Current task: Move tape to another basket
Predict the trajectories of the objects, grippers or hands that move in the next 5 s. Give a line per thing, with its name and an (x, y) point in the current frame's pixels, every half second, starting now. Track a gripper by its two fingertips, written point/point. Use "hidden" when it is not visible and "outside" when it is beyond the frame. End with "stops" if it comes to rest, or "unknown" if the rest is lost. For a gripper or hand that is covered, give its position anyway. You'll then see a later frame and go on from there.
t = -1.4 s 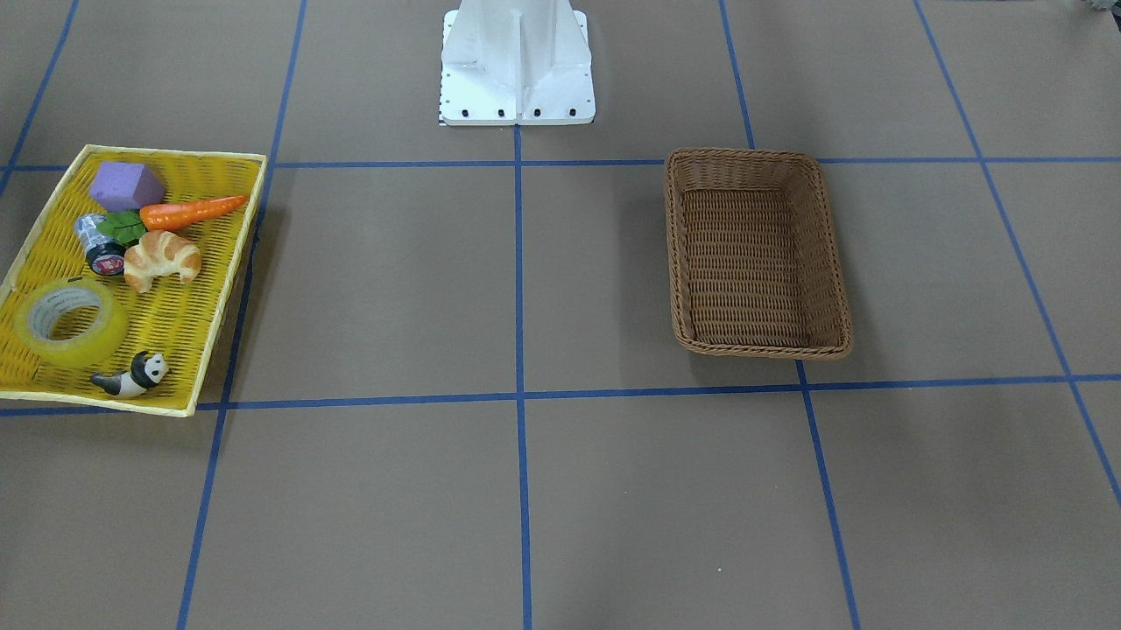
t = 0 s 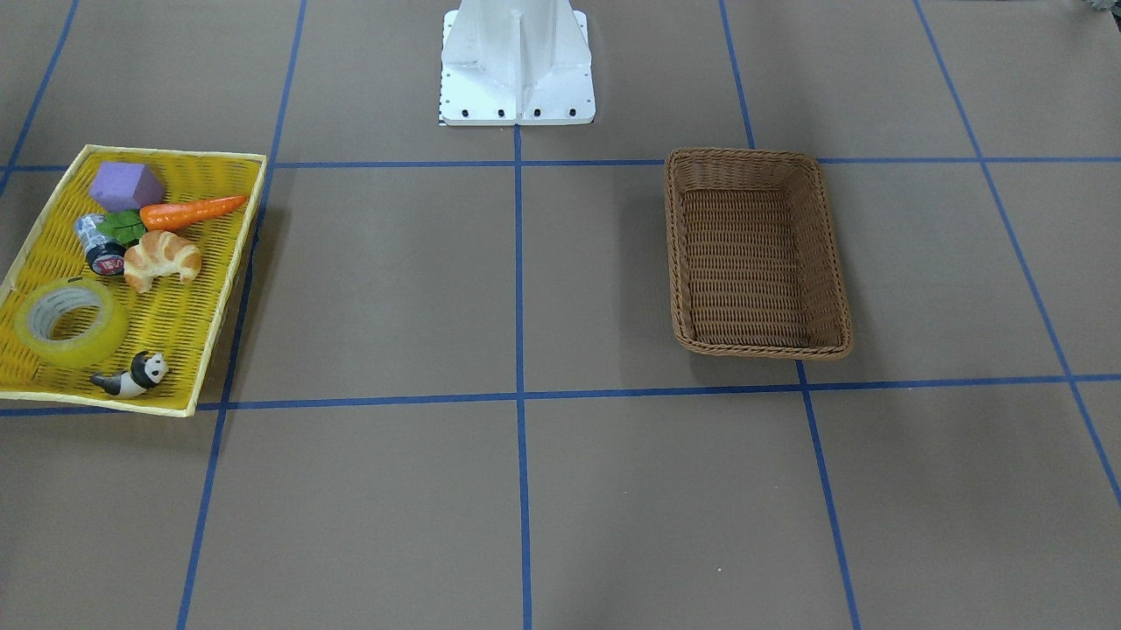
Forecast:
yellow tape roll: (72, 322) (72, 322) (72, 322) (72, 322) (72, 322) (72, 322) (72, 322) (72, 322) (79, 313) (88, 301) (174, 285)
robot's right gripper: outside outside outside (31, 313)/outside (70, 311)/outside (72, 309)/(5, 350) (59, 313)/outside (50, 326)/(15, 348) (48, 328)/(33, 338) (56, 313)/(42, 324) (131, 305)/(115, 314)

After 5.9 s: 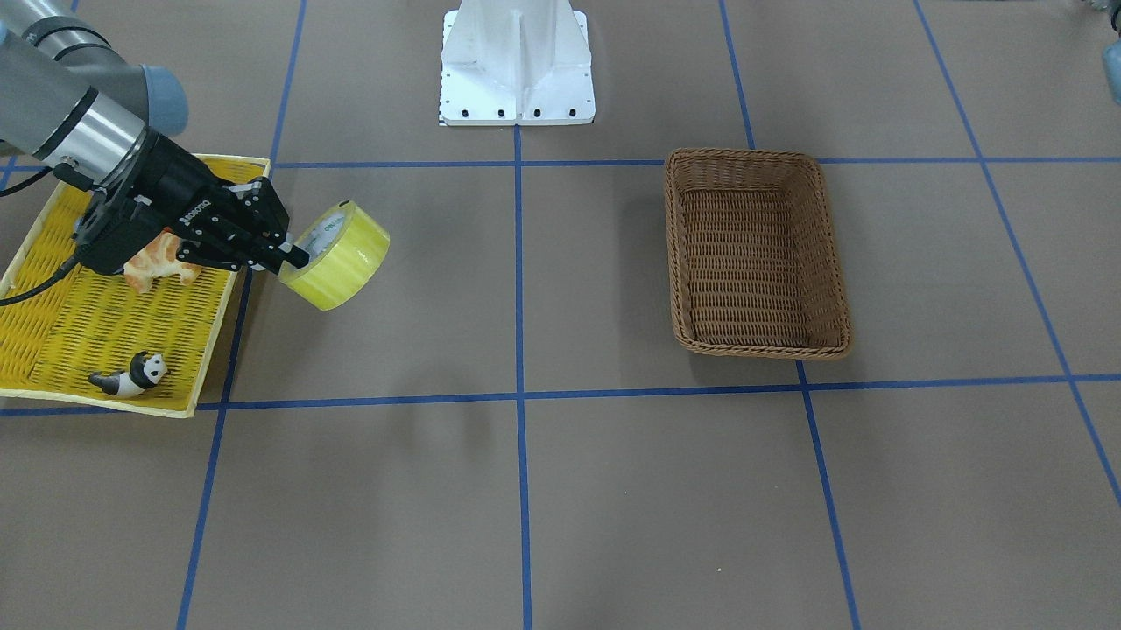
yellow tape roll: (336, 256) (377, 213) (418, 170) (457, 126) (474, 76) (488, 40) (495, 29) (499, 25) (500, 25) (501, 25) (509, 29)
robot's left gripper: outside (1004, 267)/(994, 246) (822, 224)/(818, 198) (666, 131)/(669, 78) (578, 65)/(589, 4) (559, 51)/outside (545, 42)/outside (529, 33)/outside (515, 21)/outside (510, 13)/outside (507, 1)/outside
robot's right gripper: (312, 265)/(300, 273) (373, 228)/(364, 237) (419, 177)/(412, 186) (440, 130)/(434, 140) (462, 78)/(457, 89) (472, 43)/(467, 54) (478, 36)/(473, 47) (481, 34)/(476, 46) (481, 35)/(476, 46) (483, 33)/(477, 45) (484, 20)/(471, 51)

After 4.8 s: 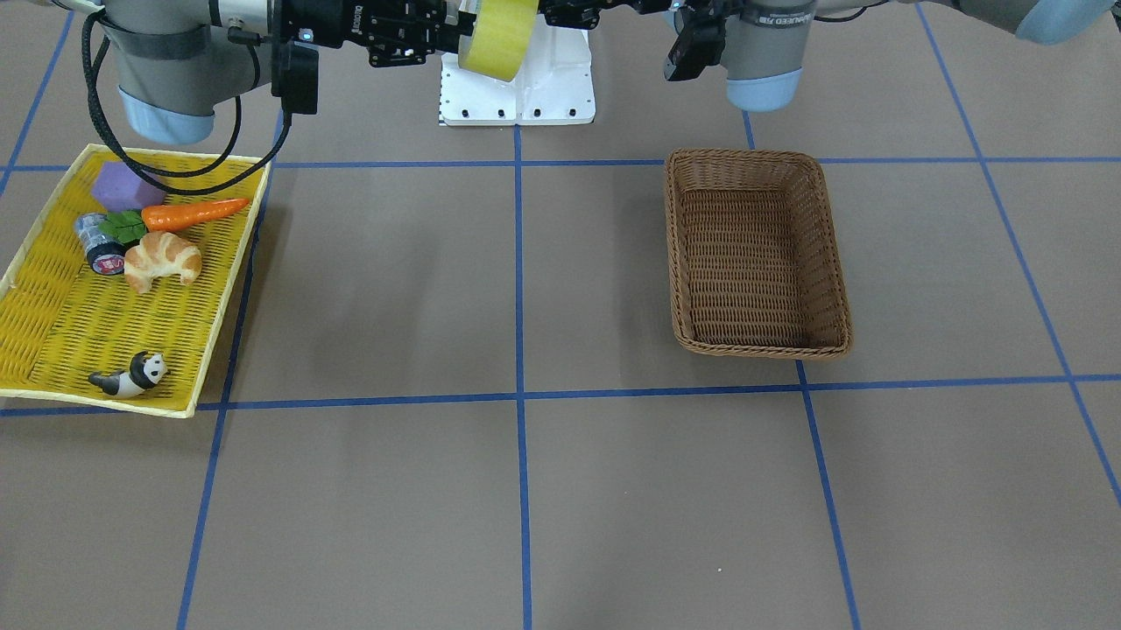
yellow tape roll: (501, 25) (519, 35) (537, 45) (561, 58) (640, 97) (718, 137) (779, 175) (767, 210) (755, 245) (745, 269) (741, 266)
robot's left gripper: (506, 6)/outside outside outside (564, 77)/(562, 64) (621, 162)/(611, 152) (706, 160)/(690, 155) (751, 172)/(735, 171) (732, 218)/(717, 218) (724, 253)/(709, 254) (783, 275)/(730, 278) (920, 296)/(846, 293)
robot's right gripper: (484, 28)/(476, 47) (477, 14)/(456, 62) (433, 52)/(410, 105) (331, 164)/(301, 229) (224, 291)/(162, 354) (65, 366)/outside outside outside outside outside outside

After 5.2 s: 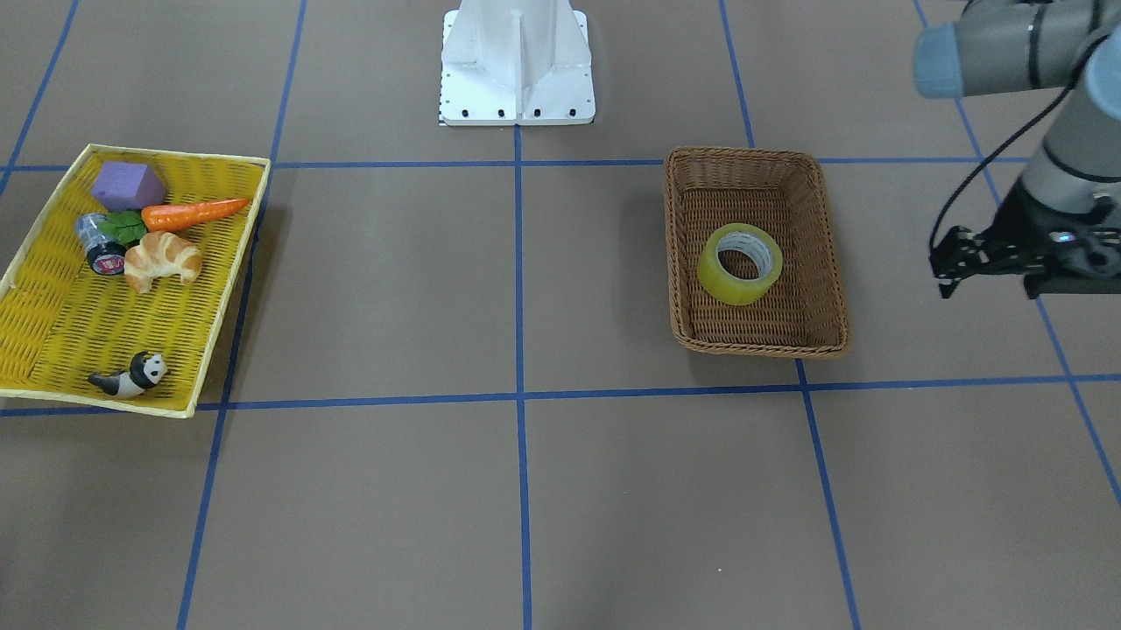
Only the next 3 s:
robot's left gripper: (1015, 293)/(936, 291) outside outside outside stops

